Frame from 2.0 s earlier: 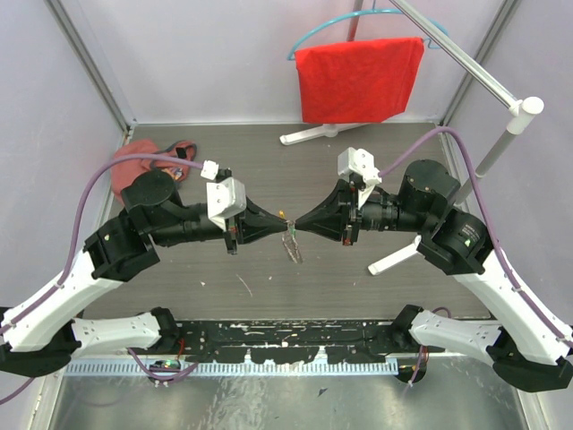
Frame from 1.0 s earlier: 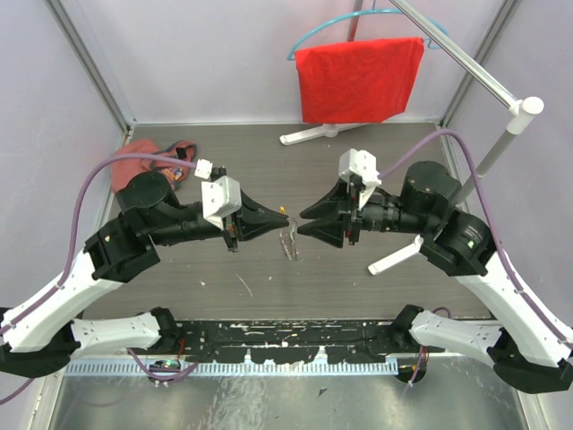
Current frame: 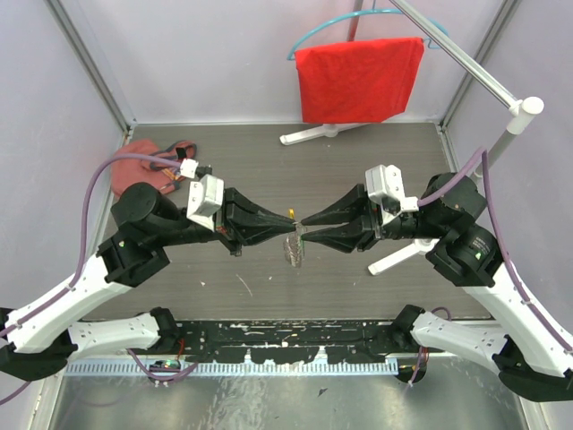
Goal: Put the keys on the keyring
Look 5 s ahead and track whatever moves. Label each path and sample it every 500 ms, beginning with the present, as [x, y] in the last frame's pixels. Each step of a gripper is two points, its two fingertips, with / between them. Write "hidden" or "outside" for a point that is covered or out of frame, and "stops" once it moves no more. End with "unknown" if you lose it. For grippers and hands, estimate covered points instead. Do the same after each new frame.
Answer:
metal keyring with small rings: [295, 245] [297, 247] [297, 250] [301, 245] [300, 250] [300, 258] stops
green-tagged key: [302, 244] [304, 245] [303, 246] [306, 242] [308, 245] [307, 254] stops
yellow-tagged key: [292, 215] [295, 217] [295, 220] [302, 216] [305, 222] [301, 232] stops
robot's left gripper: [296, 224]/[296, 224] [298, 227]/[298, 227] [299, 227]/[299, 228] [289, 213]/[291, 239] [285, 220]/[290, 243] [293, 230]/[294, 241] [301, 238]/[301, 245] [304, 243]/[305, 248] stops
robot's right gripper: [302, 234]/[301, 222] [302, 234]/[301, 221] [300, 228]/[300, 228] [303, 224]/[303, 224] [305, 231]/[305, 231] [304, 238]/[304, 238] [303, 240]/[303, 240] [306, 244]/[306, 244] stops

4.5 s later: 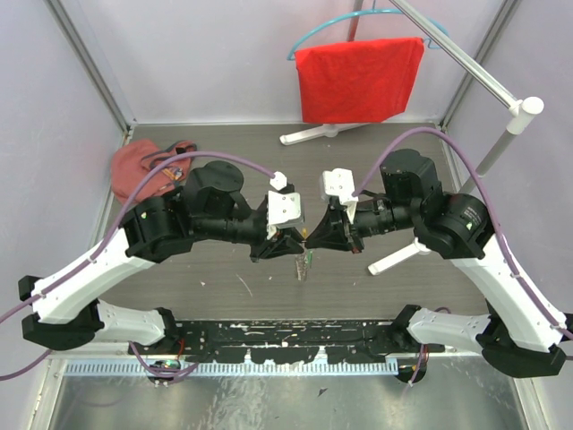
metal keyring with small rings: [302, 263] [300, 260] [298, 256] [294, 253] [290, 247] [287, 242] stops
green-tagged key: [310, 258] [308, 256] [305, 254] [301, 250] [296, 242] [291, 235] [291, 234] [293, 235] stops
yellow-tagged key: [304, 234] [301, 232] [297, 230] [291, 227] [286, 219] [280, 212] stops
robot's left gripper: [304, 242]/[304, 250] [304, 246]/[304, 246] [302, 242]/[302, 242] [292, 236]/[292, 236] [290, 230]/[290, 230] [282, 223]/[282, 223] [283, 221]/[283, 221] stops
robot's right gripper: [306, 244]/[306, 244] [306, 244]/[306, 244] [310, 241]/[310, 227] [312, 238]/[313, 222] [302, 225]/[305, 211] [289, 216]/[292, 205] [288, 216]/[288, 216] [292, 214]/[292, 214] [292, 218]/[296, 206] [293, 221]/[296, 203] [289, 223]/[292, 210]

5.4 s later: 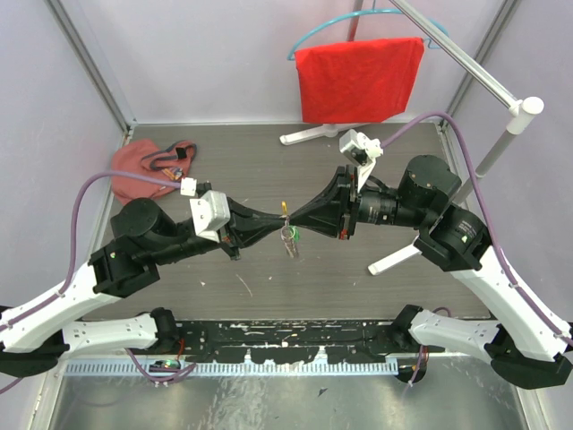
metal keyring with small rings: [289, 239] [289, 238] [289, 238] [289, 238] [292, 242] [296, 246] [298, 248] stops
green-tagged key: [295, 234] [295, 233] [295, 232] [296, 232] [299, 236] [303, 241] [304, 243] stops
yellow-tagged key: [285, 209] [283, 209] [282, 209] [283, 209] [288, 212] [293, 215] [295, 217] [295, 217] [290, 220] [294, 221] [295, 222]
robot's left gripper: [287, 220]/[287, 220] [286, 219]/[286, 219] [286, 219]/[286, 219] [286, 219]/[286, 219] [289, 221]/[289, 221] [295, 225]/[295, 225] [296, 229]/[296, 229] [296, 229]/[296, 229] [290, 220]/[292, 232] [283, 216]/[285, 231] [290, 224]/[292, 239]
robot's right gripper: [291, 218]/[291, 216] [292, 216]/[292, 216] [293, 214]/[293, 214] [292, 217]/[293, 213] [313, 221]/[316, 205] [303, 225]/[303, 213] [297, 225]/[296, 214] [296, 224]/[296, 224] stops

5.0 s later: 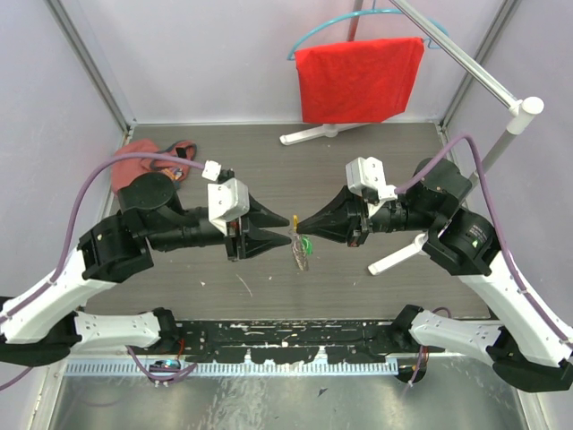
metal keyring with small rings: [299, 250] [296, 252] [293, 254] [290, 252] [287, 243] [285, 234] stops
green-tagged key: [307, 245] [303, 247] [299, 249] [295, 247] [292, 237] [289, 226] stops
yellow-tagged key: [295, 222] [294, 224] [292, 226] [289, 223] [285, 214] [281, 205] stops
robot's left gripper: [290, 225]/[292, 239] [295, 228]/[297, 237] [295, 233]/[295, 233] [286, 235]/[286, 235] [282, 217]/[282, 217] [283, 212]/[283, 212] stops
robot's right gripper: [297, 227]/[297, 227] [297, 228]/[297, 228] [296, 229]/[296, 229] [305, 225]/[308, 205] [295, 219]/[298, 202] [292, 218]/[294, 202] [292, 213]/[292, 208] [291, 213]/[292, 211] [291, 212]/[291, 212] [289, 212]/[289, 212] [291, 215]/[294, 205]

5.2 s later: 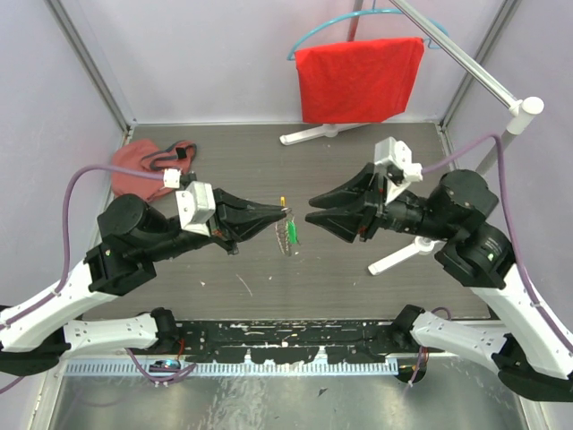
metal keyring with small rings: [285, 232] [289, 234] [291, 239] [289, 241] [287, 242] [287, 245] [289, 249] [291, 253] stops
green-tagged key: [292, 232] [295, 229] [299, 237] [295, 238] [292, 240] [295, 244] [293, 247] [293, 251] stops
yellow-tagged key: [283, 202] [289, 203] [293, 209] [297, 210] [297, 211] [291, 215] [291, 220] [294, 223] [293, 226] stops
robot's left gripper: [285, 210]/[285, 210] [291, 211]/[291, 211] [294, 217]/[294, 217] [294, 216]/[294, 216] [291, 209]/[294, 225] [290, 221]/[291, 239] [287, 228]/[288, 242] [291, 229]/[292, 243] [291, 236]/[292, 237] stops
robot's right gripper: [306, 214]/[308, 201] [300, 222]/[301, 206] [298, 219]/[298, 207] [295, 217]/[295, 216] [295, 219]/[295, 219] [294, 221]/[294, 221] [290, 228]/[290, 228] [291, 232]/[291, 232] [292, 236]/[292, 236] [293, 237]/[293, 237] [295, 236]/[294, 223]

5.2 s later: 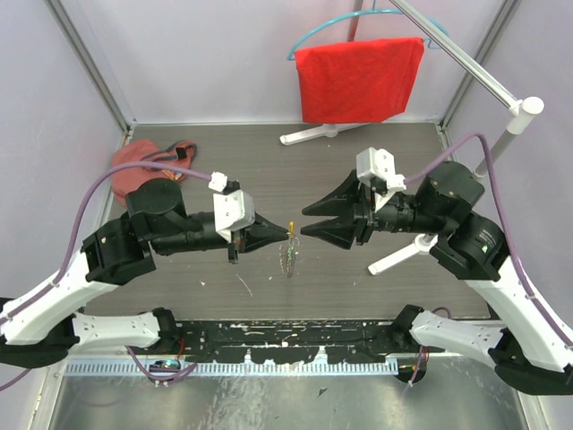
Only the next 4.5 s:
metal keyring with small rings: [288, 254] [285, 239] [282, 232] [280, 232] [280, 232] [282, 233] stops
green-tagged key: [293, 254] [289, 234] [288, 228] [286, 228] [286, 228] [287, 229] [288, 229] [289, 230] stops
yellow-tagged key: [291, 228] [284, 211] [282, 203] [281, 202] [281, 202] [282, 202] [283, 202] [283, 202] [283, 201] [286, 205]
robot's left gripper: [289, 234]/[289, 234] [282, 213]/[282, 213] [282, 210]/[282, 210] [281, 208]/[281, 208] [281, 208]/[281, 208] [281, 206]/[281, 206] [284, 207]/[284, 207] [285, 208]/[285, 208] [285, 208]/[285, 208] [283, 202]/[288, 221]
robot's right gripper: [301, 228]/[302, 211] [291, 217]/[294, 202] [289, 212]/[290, 208] [289, 211]/[289, 211] [284, 214]/[284, 214] [287, 219]/[288, 208] [297, 212]/[298, 197] [290, 209]/[290, 200] [287, 209]/[287, 209] [289, 212]/[289, 212]

